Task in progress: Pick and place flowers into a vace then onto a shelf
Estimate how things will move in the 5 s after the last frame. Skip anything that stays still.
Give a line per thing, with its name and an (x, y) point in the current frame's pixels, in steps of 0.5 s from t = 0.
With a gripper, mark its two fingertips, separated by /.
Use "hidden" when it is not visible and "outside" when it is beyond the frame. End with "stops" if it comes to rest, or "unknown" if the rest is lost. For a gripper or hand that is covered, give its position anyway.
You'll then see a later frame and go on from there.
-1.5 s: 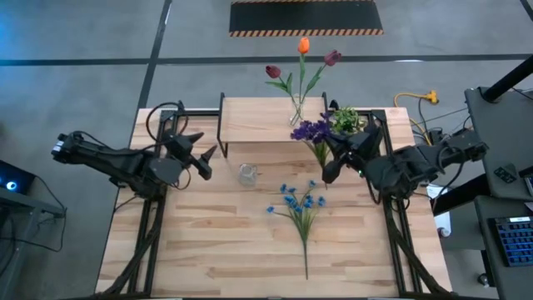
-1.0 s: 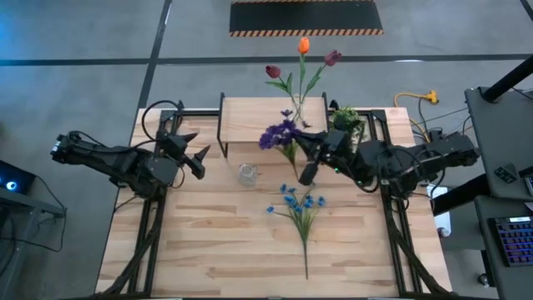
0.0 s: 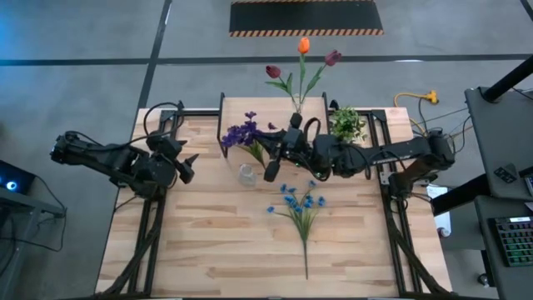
purple flower bunch: (246, 140) (242, 138) (238, 136) (235, 135) (235, 134) (230, 135) (225, 136) (223, 134) (224, 133) (223, 133) (222, 137)
robot's right gripper: (254, 133)/(254, 133) (249, 128)/(249, 128) (245, 125)/(245, 125) (243, 123)/(243, 123) (243, 121)/(243, 121) (229, 125)/(229, 125) stops

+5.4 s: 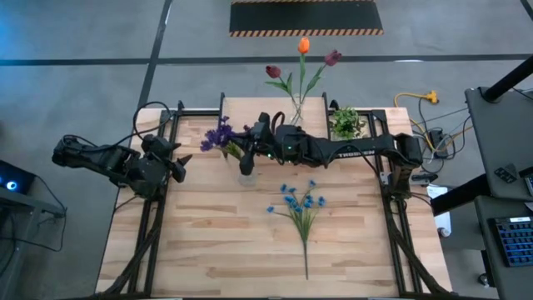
purple flower bunch: (225, 145) (236, 151) (244, 155) (247, 155) stops
robot's left gripper: (183, 146)/(193, 156) (183, 146)/(193, 156) (184, 146)/(194, 156) (185, 146)/(195, 156) (185, 146)/(195, 156) (187, 149)/(197, 160) (198, 153)/(207, 163) (206, 161)/(213, 173) stops
robot's right gripper: (229, 135)/(229, 135) (240, 147)/(240, 147) (255, 158)/(255, 158) (255, 163)/(256, 161) (269, 171)/(272, 164) (290, 188)/(294, 180) (307, 212)/(312, 205) (296, 223)/(302, 219) (300, 225)/(306, 223) (295, 223)/(301, 220) (289, 214)/(294, 211)

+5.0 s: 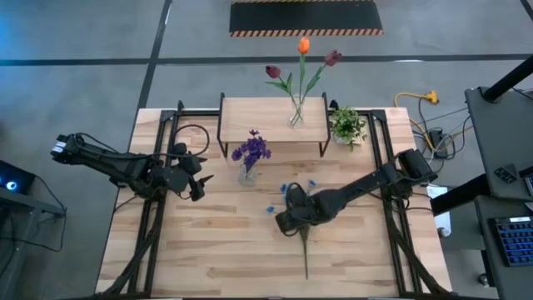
blue flower bunch: (301, 215) (301, 215) (301, 215) (301, 215) (301, 217) (301, 218) (301, 218) (302, 218) (305, 215) (304, 203) (304, 181)
robot's right gripper: (289, 214)/(294, 211) (288, 210)/(293, 207) (289, 208)/(294, 205) (288, 207)/(293, 204) (300, 212)/(306, 209) (300, 204)/(306, 202) (301, 204)/(307, 202) (302, 203)/(304, 202) (301, 198)/(301, 198) (299, 187)/(299, 187) (305, 167)/(305, 167)

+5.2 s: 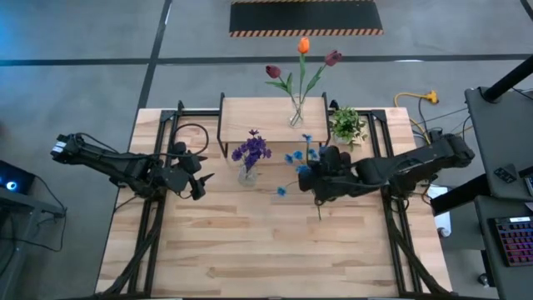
blue flower bunch: (305, 171) (301, 165) (291, 167) (277, 171) (264, 174) (253, 170) (251, 164) (248, 159) (249, 160) (249, 163) (249, 166)
robot's right gripper: (308, 162)/(308, 162) (304, 156)/(304, 156) (296, 153)/(296, 153) (283, 160)/(283, 160) (257, 166)/(257, 166) (247, 162)/(247, 162) (246, 157)/(246, 157) (246, 152)/(246, 152) (244, 151)/(245, 151) (245, 154)/(245, 154) (244, 160)/(244, 160)

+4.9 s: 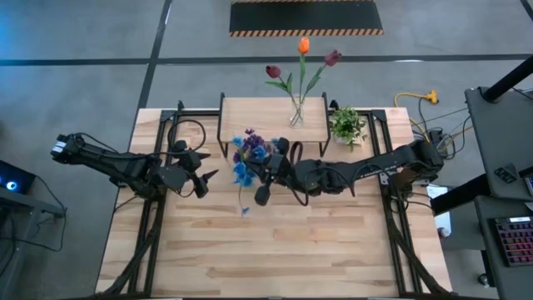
robot's left gripper: (210, 155)/(217, 169) (210, 155)/(217, 169) (210, 155)/(217, 169) (210, 155)/(217, 169) (211, 157)/(218, 170) (223, 167)/(230, 180) (228, 165)/(237, 176) (232, 167)/(241, 177) (238, 170)/(247, 181) stops
robot's right gripper: (245, 160)/(245, 160) (242, 159)/(242, 159) (240, 165)/(243, 159) (243, 171)/(245, 162) (258, 179)/(260, 170) (302, 176)/(305, 169) (334, 186)/(334, 178) (345, 172)/(345, 167) (343, 168)/(343, 164) stops

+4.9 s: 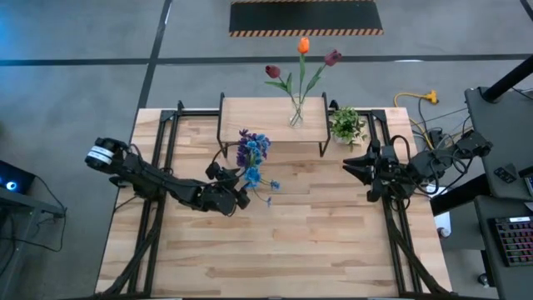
purple flower bunch: (252, 152) (252, 152) (252, 151) (254, 150) (252, 151) (252, 151) (254, 150) (257, 148) (260, 146) (261, 144) (258, 142)
blue flower bunch: (256, 164) (255, 164) (255, 163) (260, 163) (259, 163) (259, 163) (260, 163) (262, 161) (265, 160) (267, 159) (263, 156)
robot's left gripper: (240, 170)/(250, 180) (240, 166)/(250, 176) (242, 165)/(252, 174) (247, 167)/(256, 177) (246, 165)/(256, 175) (247, 167)/(254, 174) (247, 166)/(254, 174) (248, 166)/(256, 173) (250, 162)/(258, 170) (253, 161)/(260, 169) (252, 157)/(260, 165)

